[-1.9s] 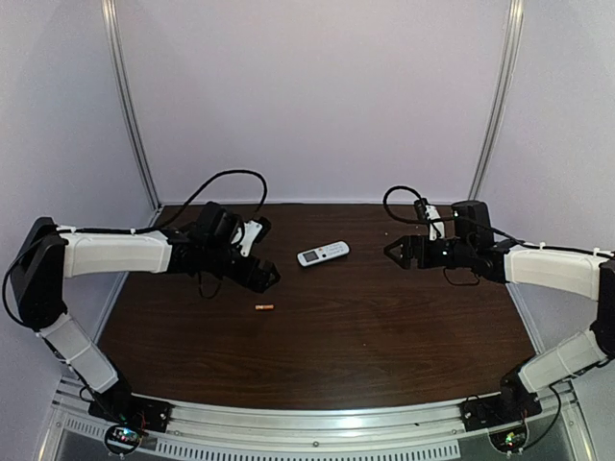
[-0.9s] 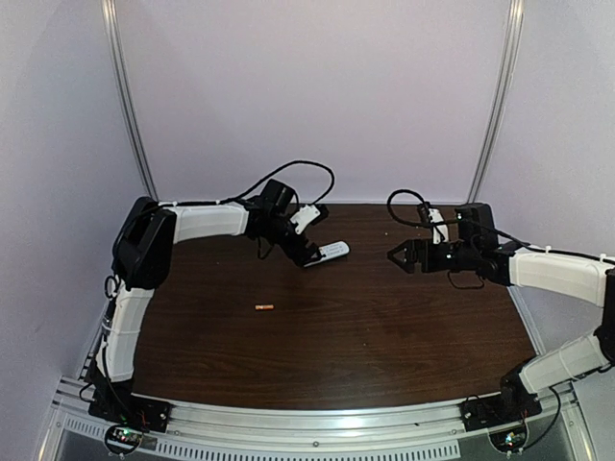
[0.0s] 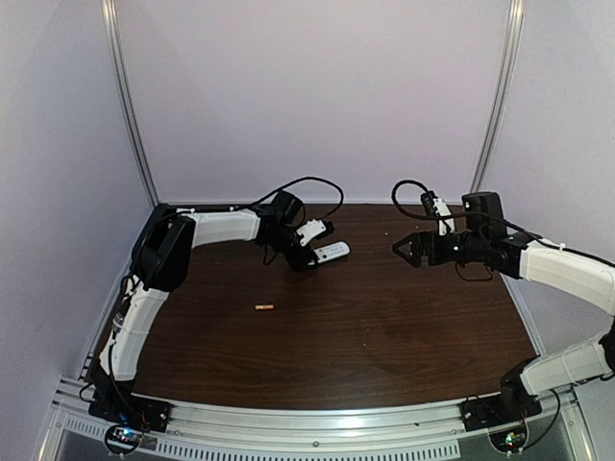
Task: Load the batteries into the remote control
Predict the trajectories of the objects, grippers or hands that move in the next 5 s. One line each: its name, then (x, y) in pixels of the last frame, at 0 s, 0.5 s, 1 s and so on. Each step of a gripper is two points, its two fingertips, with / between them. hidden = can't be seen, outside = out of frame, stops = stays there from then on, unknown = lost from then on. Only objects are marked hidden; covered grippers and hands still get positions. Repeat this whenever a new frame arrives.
white remote control: (323, 254) (323, 269) (317, 257) (323, 298) (329, 316) hidden (348, 261) (359, 219) (364, 203) stops
robot's left gripper: (310, 256)/(317, 267) (307, 274)/(314, 281) (302, 266)/(308, 269) (310, 304)/(315, 307) (317, 322)/(320, 324) (317, 320)/(321, 322) (294, 248)/(301, 253) (264, 232)/(286, 246) (317, 235)/(347, 254) (332, 229)/(358, 243) (343, 229)/(369, 246)
robot's right gripper: (394, 248)/(419, 244) (384, 250)/(409, 239) (360, 278)/(384, 246) (351, 316)/(360, 286) (343, 325)/(345, 303) (344, 324)/(345, 314) (351, 303)/(353, 294) (358, 224)/(364, 221) (353, 212)/(358, 214) (351, 214)/(357, 216) (351, 216)/(357, 218)

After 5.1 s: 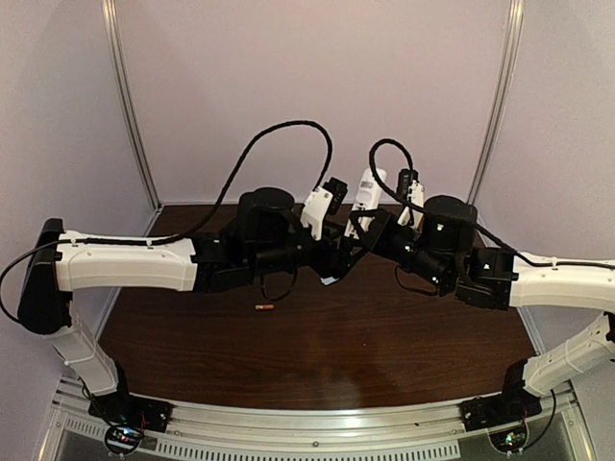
white remote control: (365, 207) (365, 209) (366, 210) (356, 220) (355, 230) (363, 238) (371, 245) (378, 252) (382, 255) stops
robot's left gripper: (344, 230)/(368, 246) (339, 230)/(366, 247) (348, 234)/(365, 246) (335, 246)/(351, 259) (328, 249)/(342, 266) (319, 262)/(331, 280) (295, 256)/(314, 282) (259, 280)/(274, 301) (254, 288)/(266, 305) (266, 294)/(273, 306) (267, 305)/(271, 310)
robot's right gripper: (351, 216)/(357, 219) (350, 218)/(355, 221) (352, 218)/(357, 221) (362, 207)/(379, 220) (357, 220)/(374, 231) (355, 230)/(358, 234) (381, 227)/(384, 230) (390, 237)/(392, 239) (386, 242)/(388, 244) stops

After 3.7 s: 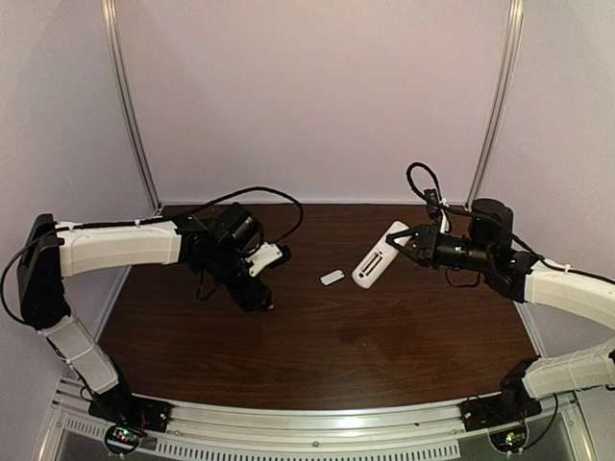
white remote control: (381, 255) (383, 256) (384, 257) (386, 258) (388, 259) (390, 260) (392, 261) (393, 261) (395, 260) (397, 258) (400, 257)
robot's left gripper: (255, 286)/(269, 306) (257, 292)/(268, 308) (266, 302)/(272, 312) (267, 305)/(269, 307) (269, 308)/(272, 309) (260, 308)/(274, 308) (252, 261)/(278, 275) (247, 287)/(247, 318) (259, 292)/(252, 321) (265, 290)/(257, 318) (278, 291)/(270, 316)
robot's right gripper: (388, 239)/(390, 241) (386, 243)/(388, 245) (388, 243)/(390, 245) (389, 244)/(391, 247) (390, 249)/(392, 251) (391, 248)/(394, 250) (398, 246)/(401, 248) (401, 247)/(403, 249) (402, 245)/(404, 247) (404, 243)/(407, 246) (406, 242)/(409, 244)

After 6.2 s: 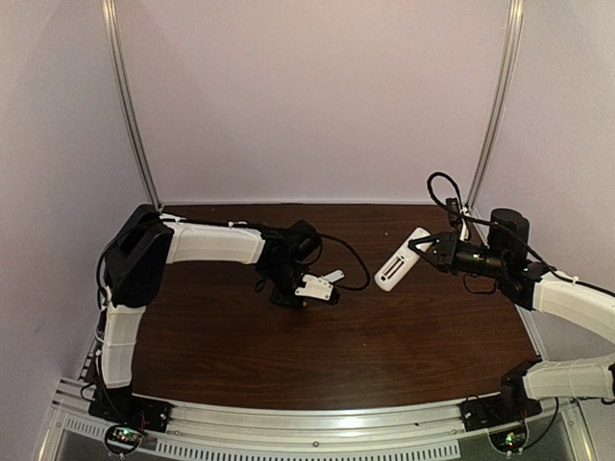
white remote control: (403, 259) (403, 262) (403, 266) (401, 270) (385, 283) (359, 304) (343, 317) (333, 325) (329, 329) stops
orange battery: (304, 300) (303, 303) hidden (286, 326) (299, 282) (314, 311) (316, 326) (315, 335) (315, 337) hidden hidden
robot's left gripper: (301, 299)/(299, 308) (297, 310)/(296, 313) (287, 323)/(289, 328) (287, 326)/(288, 328) (301, 281)/(303, 282) (316, 310)/(318, 311) (317, 325)/(319, 326) (316, 337)/(318, 338) (315, 337)/(317, 338) (313, 336)/(318, 338) (313, 333)/(322, 337)
robot's right gripper: (410, 244)/(412, 247) (411, 246)/(413, 249) (410, 252)/(412, 255) (408, 254)/(410, 257) (390, 267)/(392, 271) (363, 290)/(366, 293) (348, 304)/(351, 308) (336, 312)/(339, 316) stops

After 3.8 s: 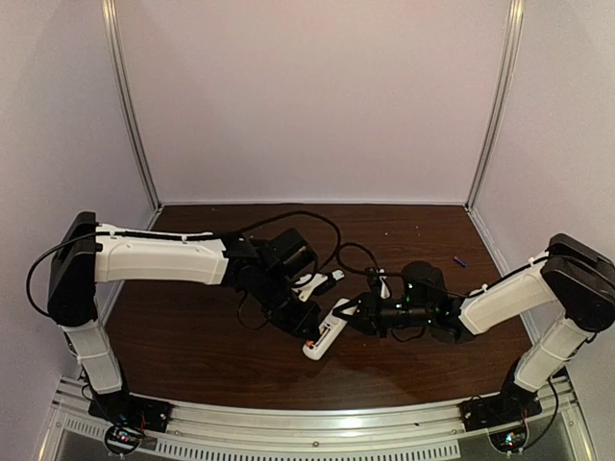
white remote control: (329, 328) (328, 331) (328, 333) (328, 335) (328, 337) (328, 339) (327, 341) (327, 343) stops
robot's left gripper: (315, 338)/(317, 339) (314, 337)/(317, 338) (313, 334)/(321, 338) (306, 305)/(334, 318) (269, 276)/(294, 298) (274, 273)/(282, 316) (295, 332)/(288, 361) (310, 349)/(300, 371) (316, 363)/(306, 381) (316, 366)/(308, 380) (318, 363)/(310, 377)
robot's right gripper: (333, 313)/(336, 317) (333, 313)/(336, 317) (333, 312)/(336, 317) (332, 311)/(335, 315) (333, 310)/(336, 314) (332, 318)/(334, 323) (332, 324)/(333, 329) (333, 328)/(334, 333) stops

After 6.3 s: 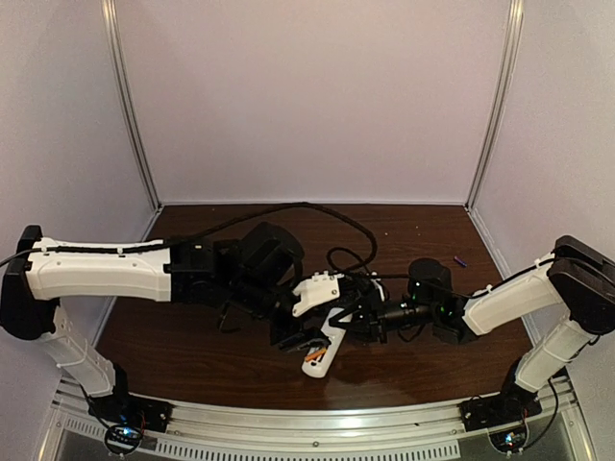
white remote control: (325, 343) (326, 339) (326, 339) (326, 338) (329, 335) (330, 336) (330, 336) (331, 335) (332, 333) stops
orange battery: (315, 354) (315, 352) (317, 349) (320, 344) (322, 341) (321, 344) (323, 343) (325, 341) (329, 339) (328, 338) (326, 335)
robot's left gripper: (324, 316)/(328, 344) (309, 320)/(325, 343) (304, 335)/(321, 353) (311, 335)/(325, 347) (308, 334)/(325, 348) (308, 329)/(323, 341) (314, 337)/(322, 345) (318, 345)/(321, 347) (321, 346)/(324, 348) (316, 344)/(319, 345) (318, 337)/(322, 338)
robot's right gripper: (330, 322)/(332, 327) (331, 319)/(333, 324) (332, 319)/(333, 324) (332, 319)/(333, 324) (335, 315)/(336, 320) (336, 317)/(337, 322) (336, 316)/(337, 321) (337, 314)/(339, 319) (339, 315)/(341, 320) stops

